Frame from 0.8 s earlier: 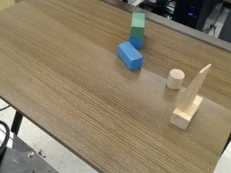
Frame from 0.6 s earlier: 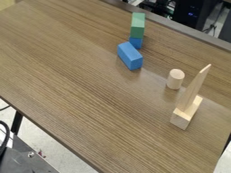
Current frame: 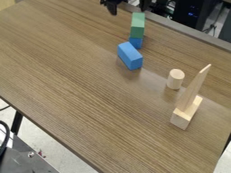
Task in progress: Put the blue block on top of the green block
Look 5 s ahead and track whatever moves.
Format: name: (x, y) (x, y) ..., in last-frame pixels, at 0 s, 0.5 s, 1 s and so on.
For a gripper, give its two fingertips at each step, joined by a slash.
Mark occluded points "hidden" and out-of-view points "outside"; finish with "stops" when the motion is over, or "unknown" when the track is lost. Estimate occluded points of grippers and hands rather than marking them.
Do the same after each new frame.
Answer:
blue rectangular block: (130, 56) (130, 56) (130, 56) (130, 56) (130, 56) (131, 56) (137, 47) (139, 27) (139, 18) (144, 13) (143, 11)
robot gripper: (114, 15)/(143, 11) (118, 28)/(148, 23) (119, 40)/(147, 36) (120, 53)/(146, 50) (120, 60)/(146, 57) (122, 64)/(146, 62) (128, 56)/(147, 55) (131, 36)/(150, 33) (130, 27)/(149, 25) (134, 21)/(154, 20) (133, 19)/(152, 19)

